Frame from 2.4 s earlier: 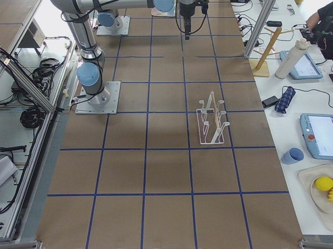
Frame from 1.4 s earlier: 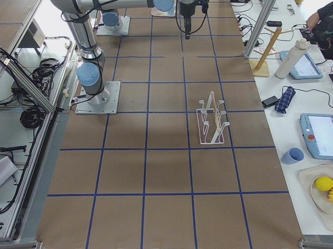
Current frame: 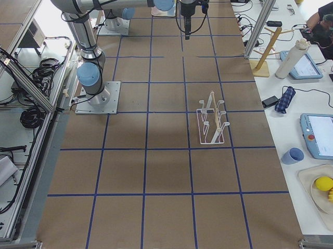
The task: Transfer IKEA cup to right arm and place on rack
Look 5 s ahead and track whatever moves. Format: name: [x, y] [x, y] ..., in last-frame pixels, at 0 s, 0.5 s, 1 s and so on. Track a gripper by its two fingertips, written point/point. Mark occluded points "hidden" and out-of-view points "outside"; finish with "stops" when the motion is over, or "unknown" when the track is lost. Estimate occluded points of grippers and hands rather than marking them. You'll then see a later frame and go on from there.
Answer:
robot gripper: [187, 40]/[187, 37] [187, 40]/[187, 37] [187, 40]/[187, 37] [187, 40]/[187, 37] [187, 40]/[187, 37] [187, 40]/[187, 37] [188, 40]/[188, 37] [189, 41]/[188, 38] [189, 43]/[188, 40] [186, 42]/[185, 38] [181, 34]/[180, 29]

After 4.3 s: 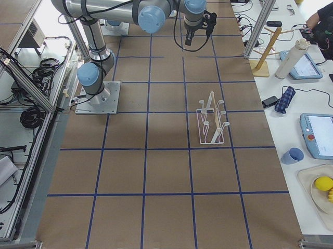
robot gripper: [188, 45]/[187, 42] [183, 37]/[182, 32] [178, 29]/[177, 23] [174, 22]/[174, 15] [172, 16]/[172, 10] [170, 11]/[170, 4] [170, 11]/[170, 5] [170, 13]/[170, 7] [171, 15]/[171, 9] stops

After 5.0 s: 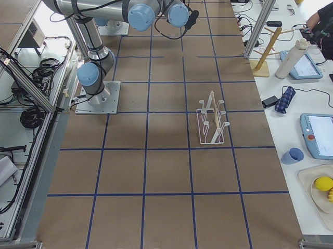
pale grey IKEA cup: hidden hidden hidden hidden [191, 78] [194, 85] [199, 97] [200, 101] [200, 103] [200, 105] [200, 106]
robot gripper: [171, 16]/[171, 11] [172, 18]/[172, 13] [174, 21]/[173, 17] [182, 46]/[182, 42] [191, 71]/[190, 66] [198, 88]/[197, 84] [203, 100]/[202, 95] [203, 94]/[203, 89] [203, 85]/[202, 80] [202, 76]/[202, 72] [196, 56]/[196, 52]

